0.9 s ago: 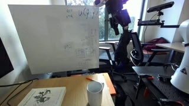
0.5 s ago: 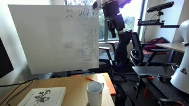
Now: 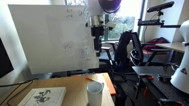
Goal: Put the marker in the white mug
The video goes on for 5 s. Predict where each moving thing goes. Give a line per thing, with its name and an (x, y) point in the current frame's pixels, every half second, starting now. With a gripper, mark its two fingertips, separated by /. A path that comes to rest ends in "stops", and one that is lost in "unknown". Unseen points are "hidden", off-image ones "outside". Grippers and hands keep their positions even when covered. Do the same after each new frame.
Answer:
marker with orange cap: (93, 80) (93, 80) (93, 80) (93, 80) (93, 80) (92, 80) (89, 78) (88, 74) (89, 75) (91, 76) (93, 76)
gripper: (100, 53)/(98, 56) (96, 67)/(91, 73) (94, 73)/(90, 79) (94, 74)/(90, 78) (92, 77)/(89, 81) (90, 79)/(89, 80) (86, 78)/(85, 79) (82, 73)/(83, 74) (84, 77)/(86, 78) (88, 76)/(90, 76) (95, 77)/(98, 76)

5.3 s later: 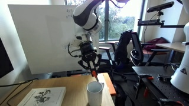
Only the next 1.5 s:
marker with orange cap: (95, 76) (93, 82) (93, 88) (94, 95)
gripper: (93, 77)/(97, 76) (90, 83)/(93, 82) (88, 84)/(95, 81) (79, 80)/(94, 74)

